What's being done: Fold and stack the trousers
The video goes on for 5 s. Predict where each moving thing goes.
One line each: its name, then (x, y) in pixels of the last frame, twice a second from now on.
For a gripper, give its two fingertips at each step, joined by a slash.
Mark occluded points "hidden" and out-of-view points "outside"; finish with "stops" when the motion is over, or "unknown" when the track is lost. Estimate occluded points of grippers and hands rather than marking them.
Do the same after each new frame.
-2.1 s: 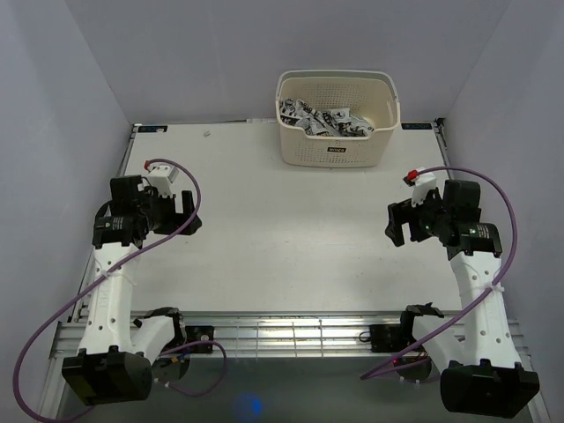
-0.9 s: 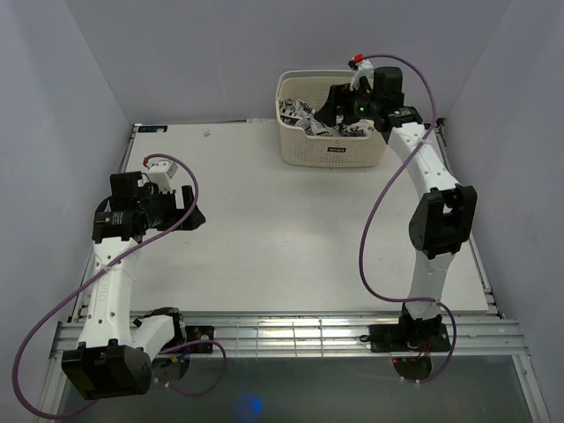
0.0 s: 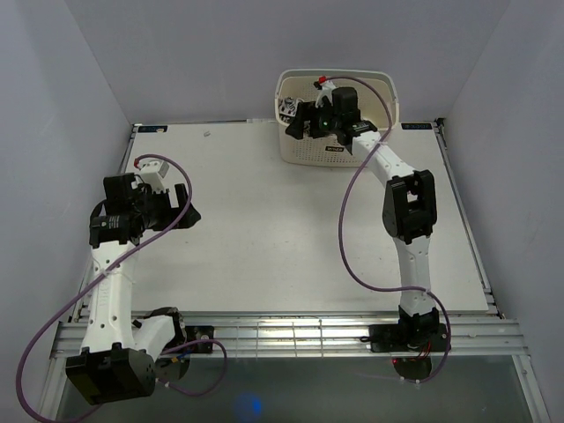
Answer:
newspaper-print trousers: (321, 121) (321, 122) (321, 123) (331, 109) (360, 80) (373, 101) (346, 190) (335, 207) stops
robot's left gripper: (172, 216)/(199, 215) (170, 216)/(197, 214) (166, 215)/(194, 213) (165, 214)/(192, 212) (163, 215)/(191, 213) (158, 214)/(187, 212) (158, 213)/(188, 212) (163, 212)/(191, 213) (171, 212)/(197, 214) (177, 206)/(202, 211) (179, 206)/(203, 211)
robot's right gripper: (287, 130)/(306, 127) (299, 92)/(319, 94) (290, 120)/(308, 121) (297, 120)/(297, 120) (335, 32)/(335, 32) outside outside (342, 182)/(357, 172) (339, 171)/(366, 162) (334, 154)/(356, 153) (319, 152)/(339, 149)

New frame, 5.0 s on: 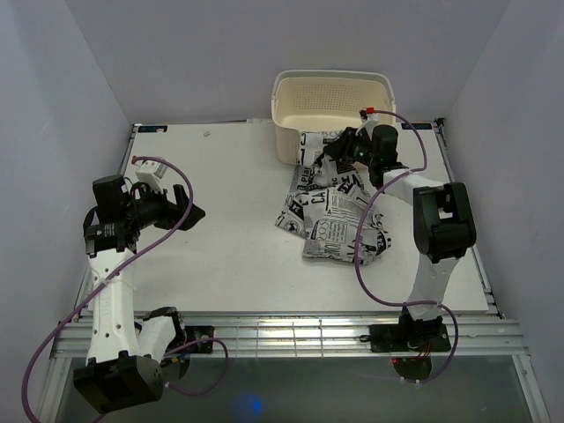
newspaper-print trousers: (331, 205) (329, 200) (320, 200) (287, 239) (278, 234) (278, 234) (282, 230) (274, 225) (269, 222) (284, 226) (316, 236)
robot's left gripper: (180, 207)/(204, 211) (180, 207)/(204, 211) (178, 196)/(203, 202) (178, 195)/(201, 196) (181, 239)/(202, 246) (194, 265)/(206, 285) (157, 243)/(157, 243) (137, 223)/(154, 237) (147, 207)/(164, 219) (149, 209)/(167, 216) (149, 213)/(167, 219)
robot's right gripper: (324, 147)/(329, 148) (330, 128)/(330, 128) (299, 155)/(299, 154) (239, 218)/(240, 191) (353, 217)/(370, 198) (372, 263)/(385, 251) (409, 219)/(409, 219) (408, 230)/(425, 210) (379, 186)/(396, 172) (323, 184)/(337, 168) (362, 195)/(362, 195)

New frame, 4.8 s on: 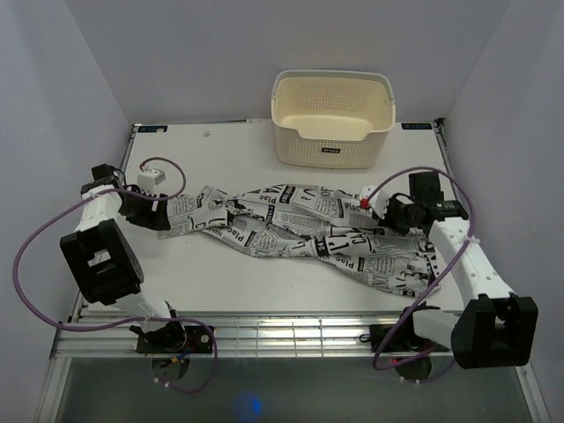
newspaper-print trousers: (316, 234) (316, 238) (317, 238) (320, 239) (327, 241) (328, 239) (330, 219) (326, 227) (326, 227) (326, 227) (324, 223)
robot's left gripper: (152, 221)/(170, 227) (149, 197)/(166, 196) (160, 210)/(169, 210) (144, 200)/(144, 200) (113, 215)/(113, 215) (115, 192)/(115, 192) (140, 202)/(143, 203) (114, 189)/(130, 199) (143, 205)/(154, 214) (147, 211)/(147, 211) (126, 142)/(126, 142)
robot's right gripper: (383, 223)/(383, 223) (386, 241)/(386, 241) (390, 231)/(390, 230) (396, 222)/(396, 222) (406, 211)/(406, 211) (405, 207)/(405, 207) (412, 203)/(412, 202) (410, 219)/(410, 218) (411, 218)/(411, 218) (411, 218)/(411, 218) (417, 200)/(417, 200)

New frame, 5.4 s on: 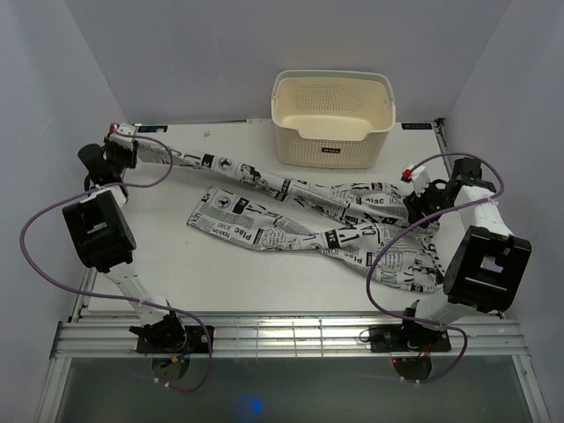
newspaper-print trousers: (323, 219) (320, 219) (320, 219) (318, 218) (310, 212) (313, 216) (311, 217) (310, 217) (310, 217) (310, 219) (300, 238)
robot's left gripper: (127, 140)/(136, 143) (118, 173)/(135, 184) (194, 208)/(201, 228) (198, 219)/(198, 219) (177, 209)/(177, 209) (190, 208)/(196, 211) (201, 193)/(214, 206) (239, 228)/(248, 239) (234, 235)/(234, 235) (129, 209)/(129, 209) (108, 275)/(108, 275)
robot's right gripper: (410, 220)/(419, 209) (421, 221)/(440, 199) (410, 282)/(423, 262) (416, 279)/(417, 278) (433, 252)/(433, 252) (431, 255)/(431, 255) (430, 259)/(430, 259) (429, 260)/(429, 260) (429, 261)/(429, 261) (440, 259)/(440, 259) (440, 283)/(442, 275)

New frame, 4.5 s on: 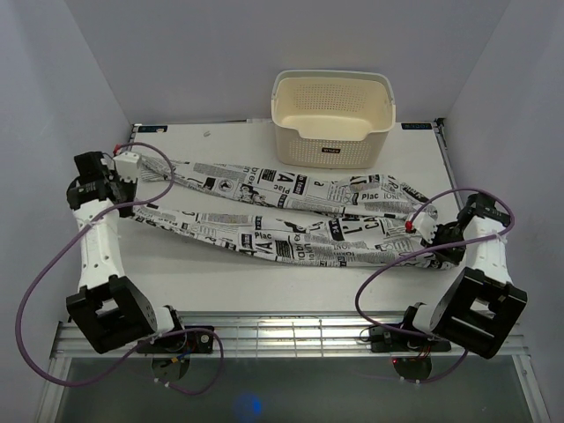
newspaper-print trousers: (310, 219) (299, 239) (297, 241) (297, 241) (297, 241) (297, 241) (297, 241) (298, 240) (300, 242) (296, 250) (296, 250)
robot's left gripper: (128, 210)/(128, 210) (108, 275)/(108, 275) (86, 229)/(112, 236) (152, 180)/(169, 186) (186, 173)/(203, 182) (196, 203)/(199, 205) (184, 217)/(194, 223) (187, 165)/(198, 169) (190, 220)/(192, 221) (133, 195)/(154, 199) (125, 227)/(142, 227)
robot's right gripper: (440, 259)/(440, 259) (440, 284)/(442, 275) (443, 235)/(458, 212) (427, 202)/(445, 198) (415, 204)/(426, 203) (432, 193)/(432, 193) (432, 195)/(432, 195) (439, 186)/(439, 186) (452, 186)/(452, 186) (450, 207)/(450, 207) (444, 211)/(444, 211)

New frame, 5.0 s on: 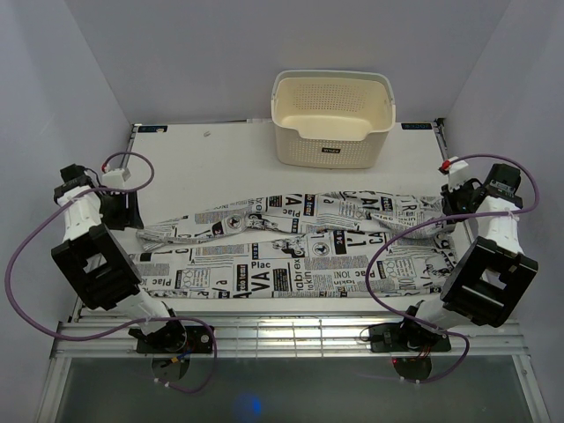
robot's left gripper: (125, 227)/(143, 226) (123, 210)/(133, 218) (130, 219)/(135, 231) (149, 231)/(150, 235) (133, 173)/(133, 173) (142, 228)/(142, 228) (145, 255)/(145, 255) (109, 208)/(124, 218) (135, 239)/(148, 241) (141, 232)/(141, 232) (122, 200)/(122, 200)
robot's right gripper: (445, 210)/(445, 210) (440, 216)/(440, 216) (440, 214)/(440, 214) (441, 216)/(441, 216) (444, 213)/(444, 213) (446, 221)/(446, 221) (450, 227)/(450, 227) (440, 215)/(460, 201) (408, 216)/(421, 204) (412, 226)/(412, 226) (425, 213)/(425, 213)

